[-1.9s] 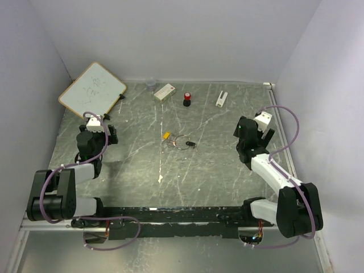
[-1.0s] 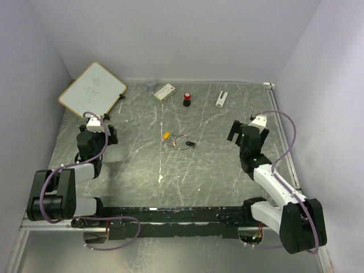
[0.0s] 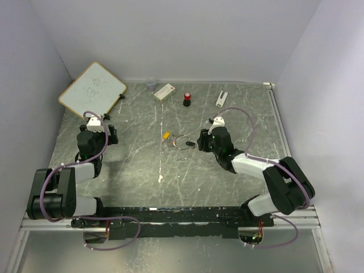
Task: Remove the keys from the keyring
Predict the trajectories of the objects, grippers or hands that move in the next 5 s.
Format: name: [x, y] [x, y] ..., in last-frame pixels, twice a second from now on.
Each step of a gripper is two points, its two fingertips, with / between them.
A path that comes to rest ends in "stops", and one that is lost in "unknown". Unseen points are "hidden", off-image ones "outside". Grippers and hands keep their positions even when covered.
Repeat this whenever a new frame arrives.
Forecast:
large metal keyring with clips: [180, 142] [180, 142] [180, 142] [180, 142] [180, 142] [181, 138] [180, 134] [178, 131] [172, 132] [170, 135] [167, 143]
black key tag: [191, 144] [191, 144] [191, 144] [191, 144] [191, 144] [193, 140] [188, 130] [183, 121] [177, 123] [172, 126] [166, 130]
yellow key tag: [166, 135] [166, 135] [166, 135] [166, 135] [166, 135] [167, 135] [168, 133] [169, 135] [165, 144] [176, 149] [173, 152]
robot's left gripper: [98, 129]/[115, 130] [98, 129]/[115, 130] [98, 130]/[115, 130] [98, 130]/[115, 130] [98, 130]/[115, 130] [98, 130]/[115, 130] [106, 125]/[122, 128] [137, 120]/[148, 130] [152, 128]/[156, 133] [160, 133]/[165, 142] [165, 137]/[168, 142]
robot's right gripper: [198, 140]/[205, 140] [192, 144]/[200, 143] [191, 142]/[199, 141] [190, 145]/[198, 144] [190, 145]/[196, 144] [192, 146]/[192, 146] [186, 122]/[187, 121] [183, 125]/[184, 125] [178, 128]/[179, 127] [173, 130]/[173, 129] [168, 134]/[169, 134]

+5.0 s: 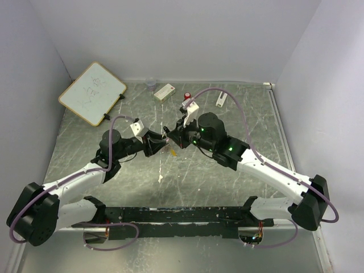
large metal keyring with clips: [167, 143] [165, 142] [160, 129] [153, 117] [154, 116] [155, 120] [154, 121] [153, 122] [153, 123] [153, 124] [151, 122]
black key tag: [166, 130] [165, 130] [168, 125] hidden hidden hidden [156, 126] [159, 130] [159, 130] hidden hidden
yellow key tag: [173, 152] [165, 150] [161, 146] [152, 131] [149, 125] [150, 128] [149, 130] [148, 131] [149, 132] [153, 137] [152, 141]
robot's left gripper: [166, 137]/[168, 142] [167, 138]/[167, 138] [157, 125]/[157, 125] [150, 112]/[150, 112] [152, 114]/[152, 114] [154, 118]/[154, 118] [153, 120]/[153, 120] [151, 120]/[151, 120] [151, 120]/[151, 120] [151, 122]/[151, 122] [145, 116]/[145, 117]
robot's right gripper: [168, 134]/[168, 133] [167, 134]/[167, 133] [167, 129]/[168, 128] [169, 139]/[175, 135] [169, 142]/[177, 137] [164, 137]/[171, 131] [161, 134]/[169, 127] [158, 134]/[165, 127] [156, 130]/[163, 124] [159, 128]/[161, 126] [164, 128]/[164, 128]

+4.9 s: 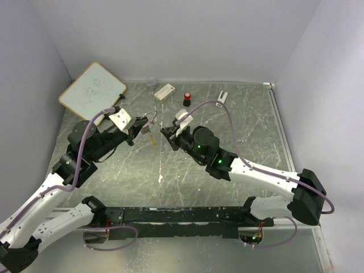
large metal keyring with clips: [149, 121] [157, 128] [172, 139] [170, 139] [170, 138] [171, 140] [170, 140] [169, 141] stops
yellow key tag: [152, 140] [155, 146] [173, 153] hidden hidden [183, 155] [171, 146] [165, 149] [162, 152] [163, 153] [165, 153]
robot's left gripper: [147, 118]/[147, 118] [147, 119]/[148, 120] [156, 124]/[160, 128] [163, 126]/[167, 132] [161, 128]/[165, 135] [164, 130]/[168, 139] [165, 130]/[169, 138] [166, 129]/[170, 136] [167, 130]/[170, 136] [167, 130]/[169, 134] [168, 132]/[169, 132]
robot's right gripper: [162, 129]/[162, 129] [174, 122]/[175, 121] [178, 126]/[179, 126] [174, 127]/[175, 127] [175, 126]/[176, 126] [174, 126]/[175, 125] [172, 127]/[173, 126] [170, 128]/[171, 127] stops

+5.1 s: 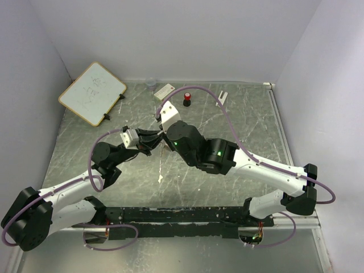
yellow key tag: [162, 152] [163, 151] [165, 150] [168, 150] [167, 153] [163, 154] [162, 156] stops
robot's left gripper: [168, 132]/[168, 132] [165, 131]/[165, 131] [165, 130]/[169, 138] [166, 131]/[170, 140] [165, 129]/[170, 138] [167, 131]/[169, 135] stops

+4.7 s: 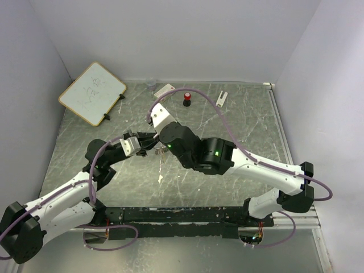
large metal keyring with clips: [162, 146] [161, 147] [160, 149] [161, 151] [161, 154] [159, 155] [158, 152] [159, 147] [161, 146] stops
yellow key tag: [162, 159] [161, 159] [161, 161] [161, 165] [161, 169] [160, 169] [160, 168] [160, 164] [161, 163] stops
robot's left gripper: [167, 134]/[167, 135] [166, 137]/[166, 137] [165, 139]/[165, 139] [163, 142]/[163, 142] [161, 145]/[161, 145] [160, 146]/[160, 146] [155, 141]/[155, 141] [158, 132]/[158, 133] [162, 132]/[162, 132] stops
robot's right gripper: [169, 128]/[170, 126] [167, 129]/[168, 127] [167, 132]/[168, 131] [165, 135]/[165, 134] [162, 138]/[163, 137] [160, 140]/[161, 139] [167, 140]/[168, 139] [198, 109]/[199, 108] [212, 132]/[212, 132] [206, 139]/[209, 139] [203, 137]/[212, 136]

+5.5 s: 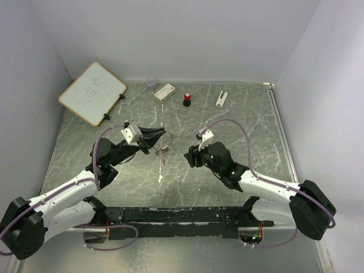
large metal keyring with clips: [163, 143] [163, 137] [163, 134] [163, 135] [163, 135] [163, 134] [164, 133] [165, 131] hidden hidden [172, 155]
yellow key tag: [164, 159] [165, 154] [166, 151] [167, 150] [169, 149] [173, 148] [176, 147] [177, 146] hidden hidden hidden
robot's left gripper: [165, 129]/[165, 129] [163, 122]/[163, 122] [162, 120]/[162, 120] [162, 121]/[162, 121] [162, 121]/[162, 121] [161, 121]/[162, 121] [161, 120]/[161, 120] [150, 116]/[154, 119] [142, 114]/[159, 123] [155, 125]/[166, 141] [164, 129]/[171, 146]
robot's right gripper: [185, 154]/[193, 149] [168, 159]/[175, 153] [164, 155]/[171, 148] [164, 150]/[167, 147] [166, 148]/[167, 147] [169, 149]/[170, 148] [173, 146]/[174, 146] [175, 137]/[176, 137] [175, 146]/[176, 146] [180, 143]/[181, 142] [179, 142]/[179, 142]

